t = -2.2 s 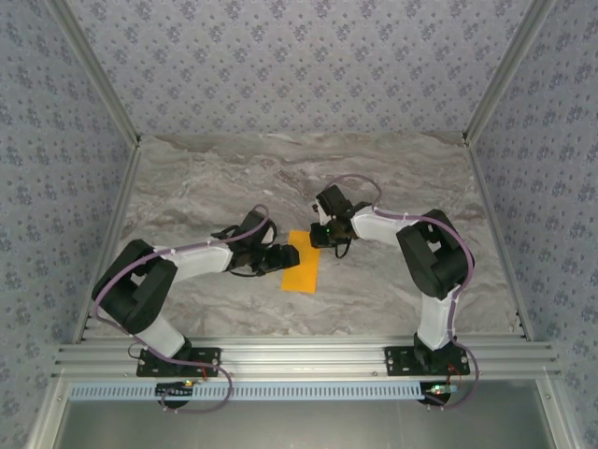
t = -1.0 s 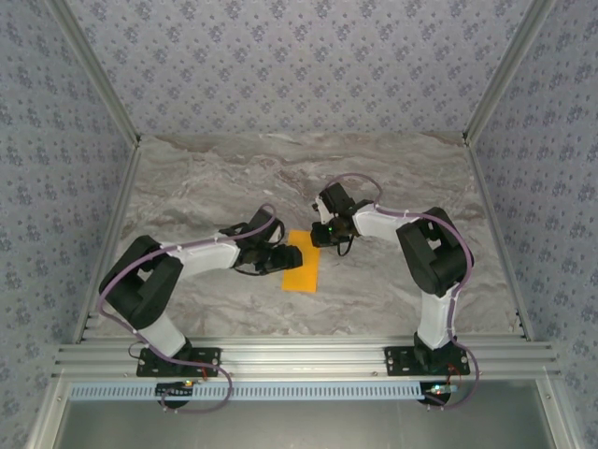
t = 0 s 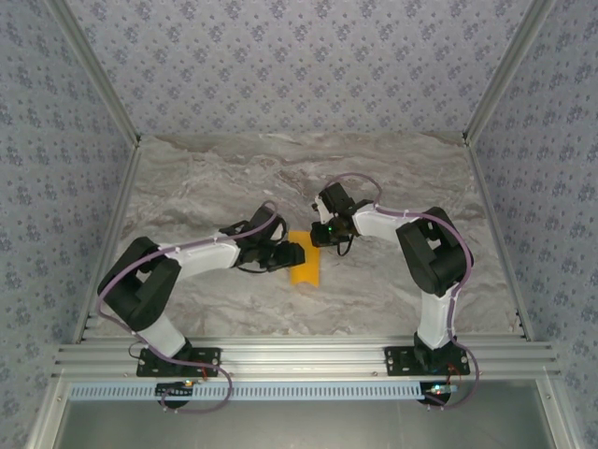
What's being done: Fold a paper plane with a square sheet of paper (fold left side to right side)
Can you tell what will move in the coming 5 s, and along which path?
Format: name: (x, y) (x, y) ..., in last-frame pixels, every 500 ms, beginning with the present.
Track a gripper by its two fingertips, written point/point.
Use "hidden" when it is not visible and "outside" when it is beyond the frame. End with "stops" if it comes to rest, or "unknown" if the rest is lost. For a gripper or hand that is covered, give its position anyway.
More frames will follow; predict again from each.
robot's left gripper: (289, 264)/(302, 261) (284, 271)/(298, 266) (281, 271)/(296, 264) (283, 271)/(297, 265) (287, 269)/(296, 265) (288, 267)/(294, 264) (287, 266)/(294, 263) (290, 266)/(290, 266) stops
robot's right gripper: (315, 242)/(316, 242) (315, 242)/(316, 242) (314, 242)/(316, 242) (315, 242)/(316, 242) (314, 242)/(316, 242) (314, 242)/(316, 242) (314, 242)/(316, 242) (311, 240)/(321, 238) (313, 285)/(332, 267) (299, 305)/(312, 284) (290, 291)/(297, 279)

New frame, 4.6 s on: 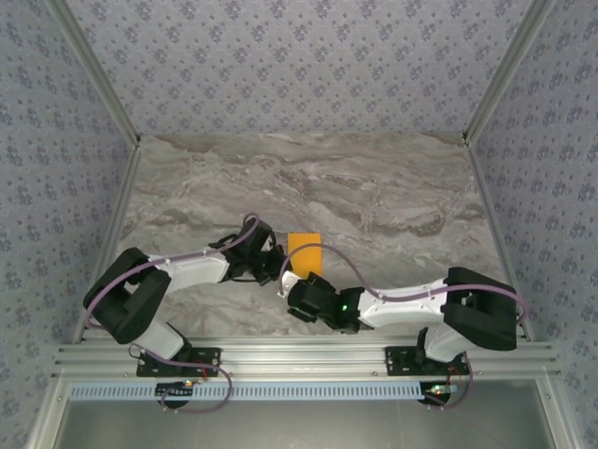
robot's left gripper: (291, 270)/(291, 270) (291, 270)/(291, 270) (278, 269)/(286, 264) (281, 245)/(285, 242) (311, 242)/(314, 240) (310, 249)/(312, 248) stops
robot's right gripper: (295, 301)/(307, 282) (291, 289)/(295, 281) (292, 286)/(292, 286) (293, 286)/(293, 286) (295, 284)/(295, 284) (303, 276)/(303, 276) (312, 270)/(312, 270) stops

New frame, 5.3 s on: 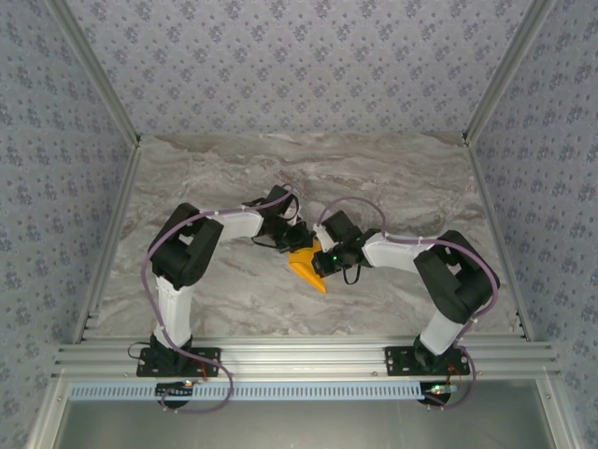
robot's left gripper: (310, 249)/(312, 248) (310, 249)/(312, 248) (310, 249)/(312, 248) (307, 245)/(311, 244) (299, 247)/(301, 246) (308, 262)/(309, 262) (301, 270)/(303, 270) stops
robot's right gripper: (315, 268)/(315, 268) (316, 268)/(316, 268) (316, 269)/(316, 269) (315, 270)/(315, 270) (315, 270)/(315, 270) (314, 271)/(314, 271) (314, 271)/(314, 271) (314, 267)/(321, 264) (308, 282)/(313, 281) (308, 289)/(313, 289) (311, 293)/(315, 292)

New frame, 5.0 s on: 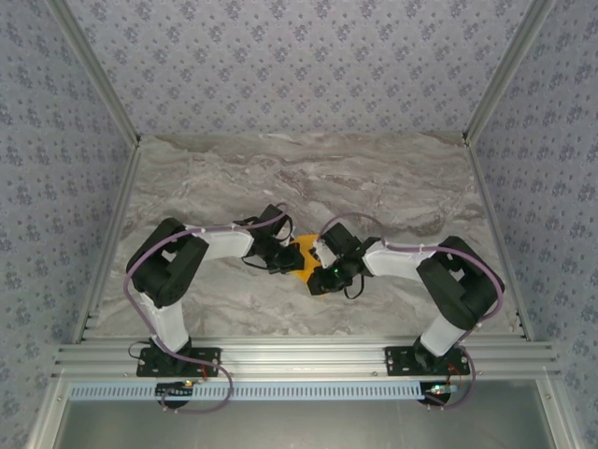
robot's left gripper: (302, 271)/(302, 270) (302, 271)/(303, 270) (303, 270)/(303, 270) (301, 270)/(303, 269) (310, 280)/(310, 280) (313, 282)/(313, 282) (312, 281)/(312, 281) (305, 272)/(305, 272) (290, 260)/(290, 260) (280, 253)/(281, 253) (297, 266)/(298, 266)

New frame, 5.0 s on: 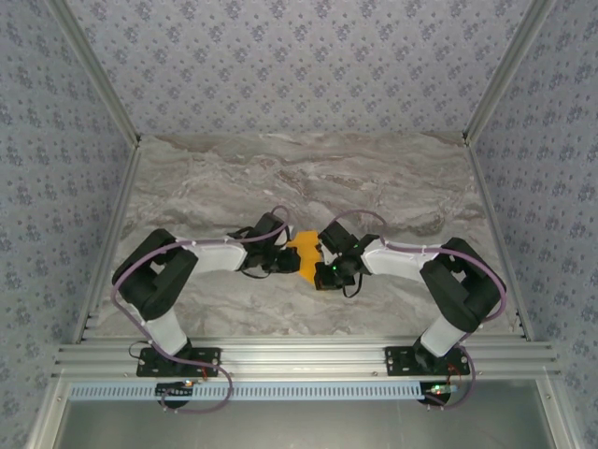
robot's left gripper: (297, 266)/(298, 266) (300, 265)/(300, 265) (298, 264)/(302, 263) (272, 252)/(288, 248) (269, 262)/(286, 257) (279, 263)/(295, 257) (297, 254)/(307, 249) (297, 254)/(307, 248) (301, 247)/(311, 239) stops
robot's right gripper: (319, 288)/(319, 288) (324, 292)/(324, 292) (337, 299)/(339, 299) (321, 264)/(333, 263) (314, 262)/(317, 261) (320, 262)/(320, 262) (319, 259)/(329, 256) (312, 279)/(325, 271) (308, 278)/(320, 270) (307, 278)/(318, 270) (311, 276)/(315, 273)

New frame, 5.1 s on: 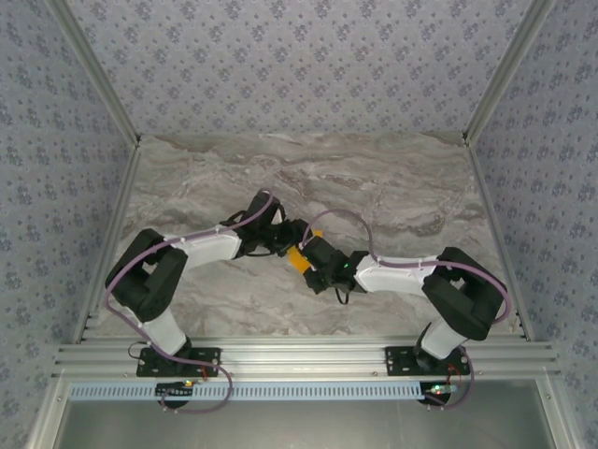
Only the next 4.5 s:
robot's left gripper: (300, 245)/(312, 236) (282, 243)/(296, 234) (290, 258)/(301, 251) (300, 255)/(310, 249) stops
robot's right gripper: (311, 276)/(315, 274) (313, 277)/(315, 276) (315, 277)/(318, 277) (316, 276)/(318, 275) (315, 278)/(317, 278) (313, 274)/(319, 274) (320, 259)/(328, 260) (317, 256)/(322, 257) stops

